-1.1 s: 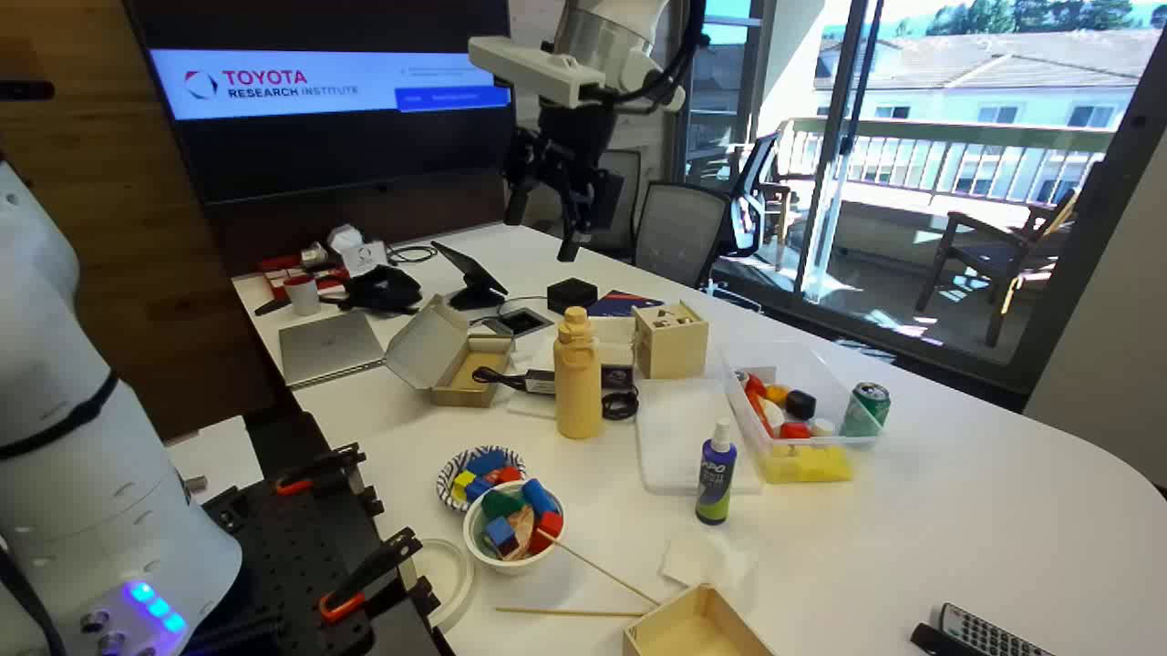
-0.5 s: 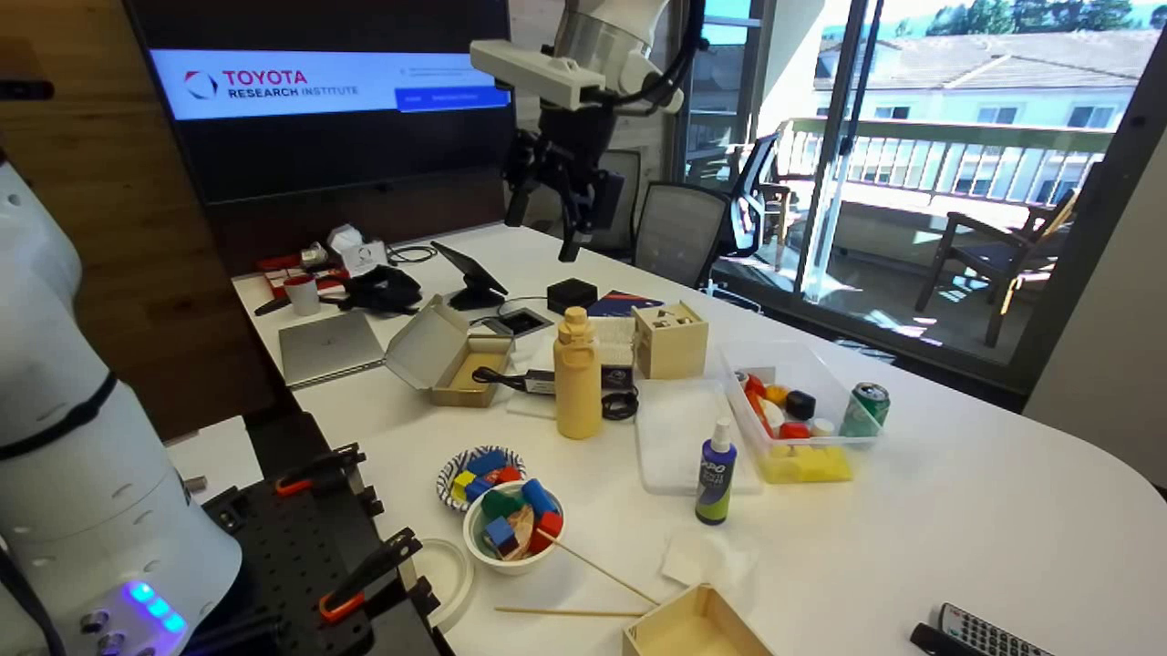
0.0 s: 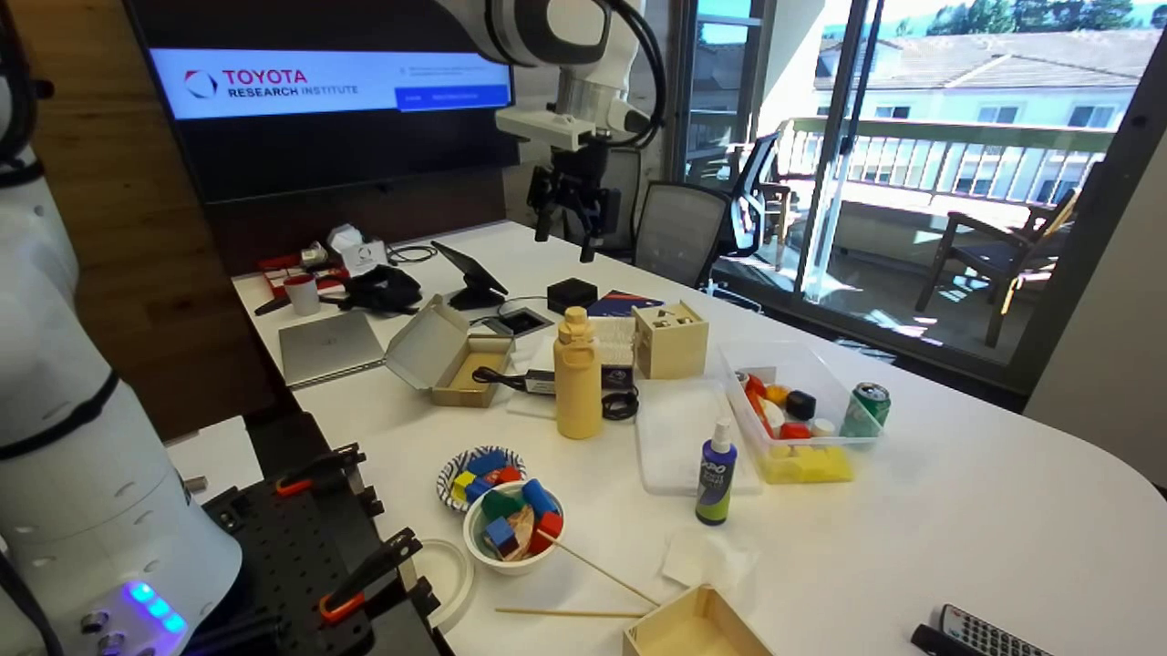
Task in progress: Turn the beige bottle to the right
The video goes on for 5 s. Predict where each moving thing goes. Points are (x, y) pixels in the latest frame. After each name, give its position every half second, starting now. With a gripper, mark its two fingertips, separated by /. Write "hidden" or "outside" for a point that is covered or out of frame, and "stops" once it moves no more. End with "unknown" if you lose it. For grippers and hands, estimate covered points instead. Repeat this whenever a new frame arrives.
gripper: (586, 260)/(544, 241) (592, 278)/(558, 265) (584, 294)/(558, 280) (585, 314)/(562, 298) (583, 322)/(559, 305) (579, 316)/(555, 301) (588, 321)/(564, 306) (589, 319)/(575, 311) (583, 318)/(572, 312) (585, 323)/(576, 316) (585, 325)/(582, 317)

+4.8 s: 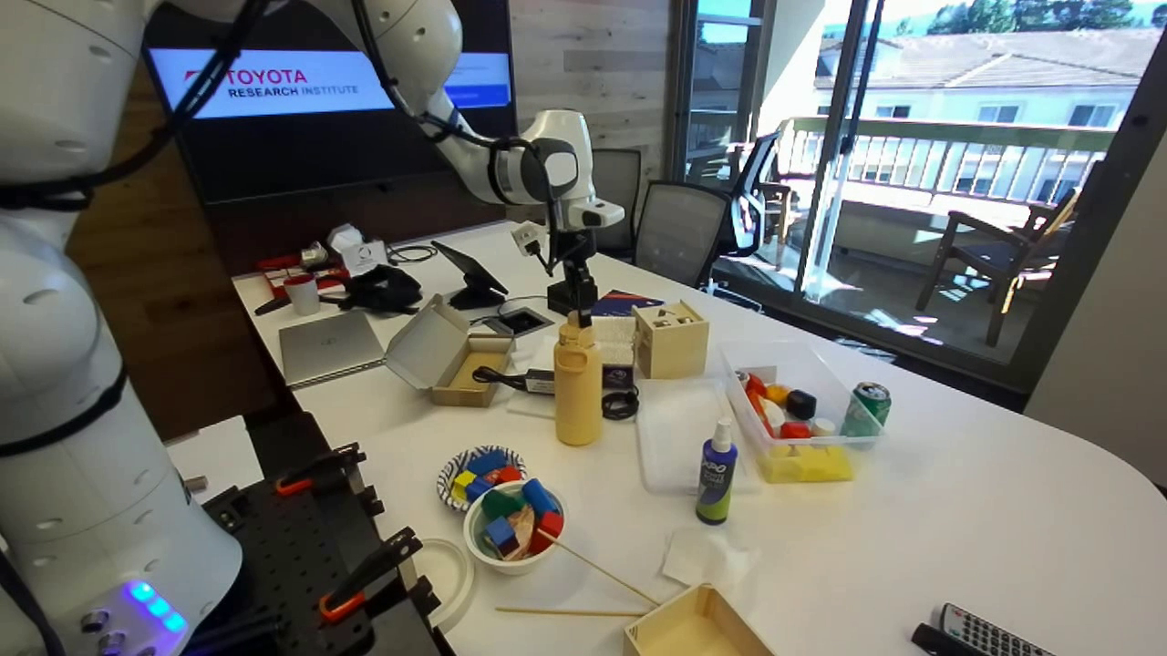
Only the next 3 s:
gripper: (586, 325)/(581, 317) (582, 325)/(582, 316) (580, 323)/(586, 316) (576, 321)/(586, 315) (565, 330)/(583, 323) (575, 315)/(596, 306) (583, 272)/(594, 263)

